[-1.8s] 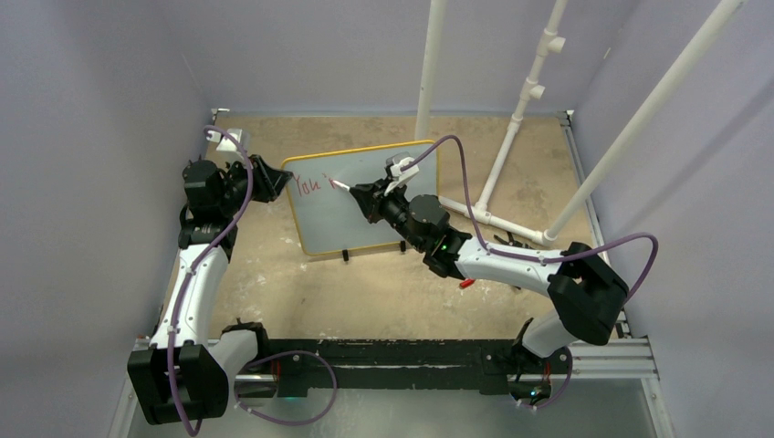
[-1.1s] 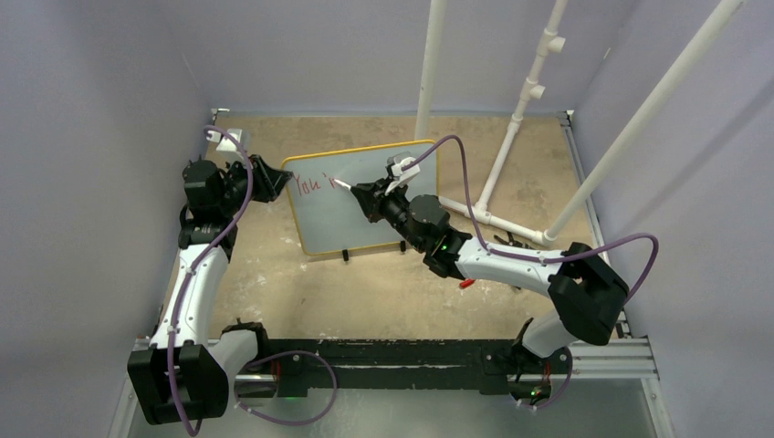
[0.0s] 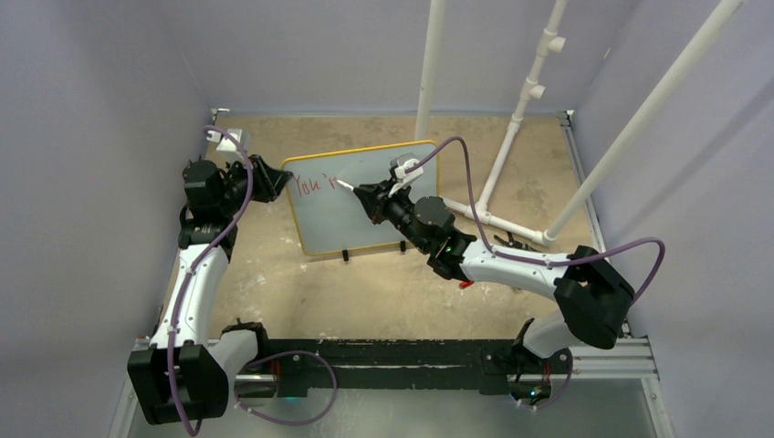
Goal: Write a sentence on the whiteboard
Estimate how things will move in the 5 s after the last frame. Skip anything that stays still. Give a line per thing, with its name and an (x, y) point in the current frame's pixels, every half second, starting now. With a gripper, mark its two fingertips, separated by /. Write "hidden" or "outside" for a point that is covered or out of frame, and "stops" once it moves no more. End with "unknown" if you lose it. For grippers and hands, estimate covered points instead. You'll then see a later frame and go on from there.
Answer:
white marker with red tip: (351, 188) (351, 190) (354, 189) (354, 188) (351, 188) (352, 195) (354, 196) (356, 197) (359, 192) (372, 181) (369, 186)
robot's right gripper: (356, 186)/(358, 185) (357, 189)/(359, 188) (360, 187)/(362, 186) (358, 186)/(361, 185) (355, 186)/(357, 185) (357, 192)/(359, 191) (358, 193)/(360, 192) (360, 195)/(362, 194) (368, 188)/(370, 187) (377, 182)/(379, 181) (377, 183)/(380, 182)

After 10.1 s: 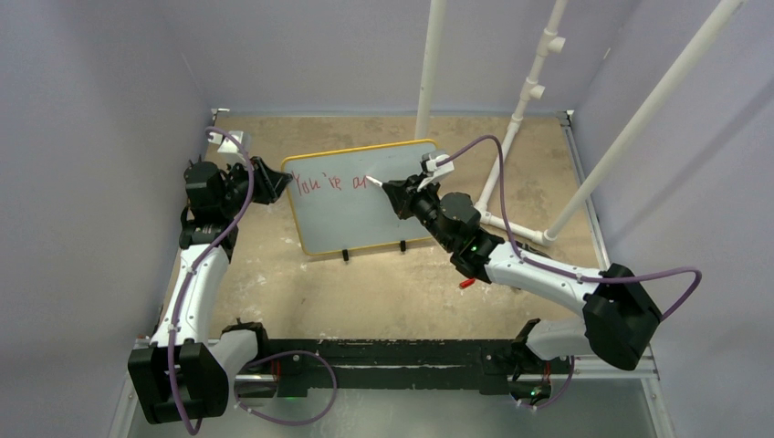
robot's right gripper: (385, 181)/(388, 181) (388, 187)/(390, 186) (389, 191)/(391, 190) (387, 183)/(389, 183) (390, 180)/(393, 179) (391, 182)/(393, 181) (392, 189)/(395, 189) (399, 186)/(402, 186) (401, 185)/(403, 184) (398, 181)/(400, 180) (396, 187)/(399, 187)

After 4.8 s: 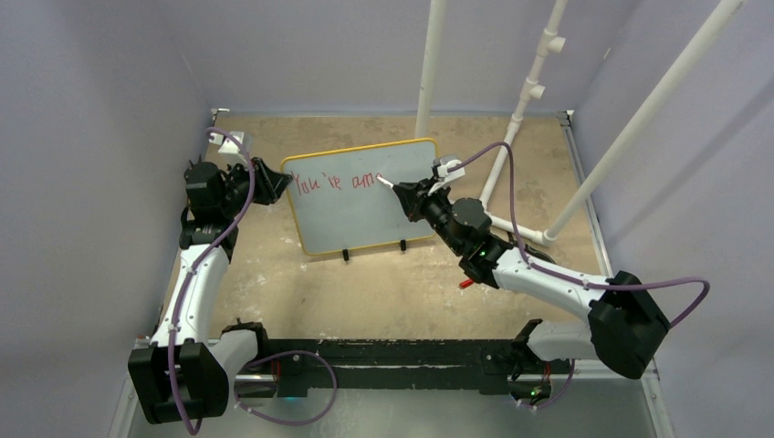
white marker with red tip: (391, 185) (393, 189) (395, 183) (395, 183) (401, 189) (404, 187) (407, 185) (406, 188) (400, 191) (409, 191) (409, 191)
robot's right gripper: (396, 184)/(398, 183) (397, 188)/(400, 188) (400, 182)/(402, 181) (401, 184)/(403, 183) (405, 187)/(408, 186) (404, 182)/(406, 182) (410, 180)/(413, 179) (409, 187)/(412, 186) (406, 190)/(409, 189) (413, 190)/(416, 189) (414, 190)/(416, 189)

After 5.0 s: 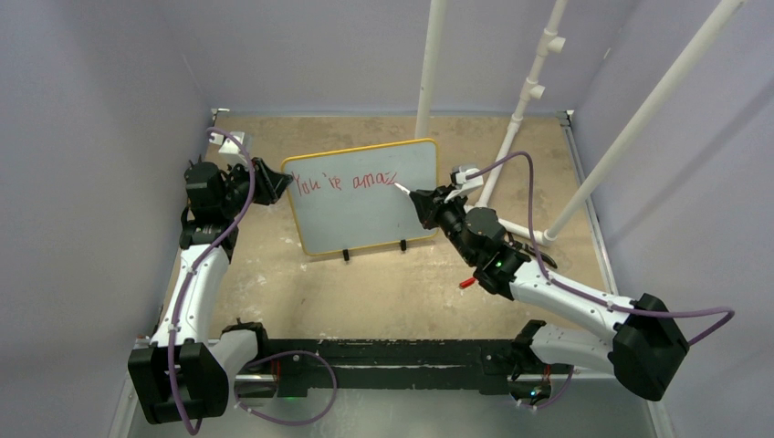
white marker with red tip: (409, 191) (411, 187) (414, 184) (412, 183) (415, 192) (414, 183) (411, 180) (416, 174) (420, 178) (420, 189) (420, 186)
robot's right gripper: (413, 190)/(415, 190) (418, 186)/(420, 185) (418, 183)/(420, 182) (418, 182)/(420, 181) (419, 190)/(421, 190) (419, 181)/(421, 180) (415, 178)/(418, 178) (421, 174)/(423, 173) (425, 178)/(427, 177) (425, 189)/(427, 189) (425, 187)/(427, 186)

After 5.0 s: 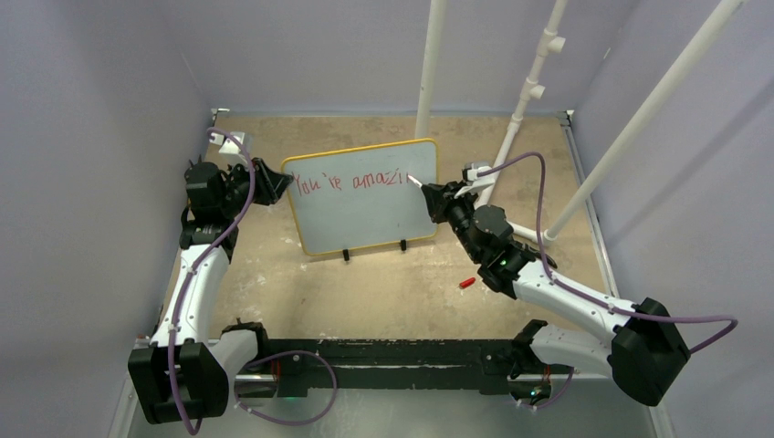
white marker with red tip: (420, 185) (424, 181) (425, 184) (426, 190) (432, 185) (435, 181) (428, 181) (431, 184) (434, 178) (433, 183) (432, 194)
robot's right gripper: (425, 184)/(427, 183) (427, 179)/(430, 179) (430, 180)/(432, 180) (431, 189)/(433, 188) (437, 184)/(440, 184) (436, 176)/(438, 176) (432, 182)/(435, 182) (435, 184)/(437, 184) (438, 175)/(440, 174) (437, 187)/(440, 186) (436, 194)/(438, 193)

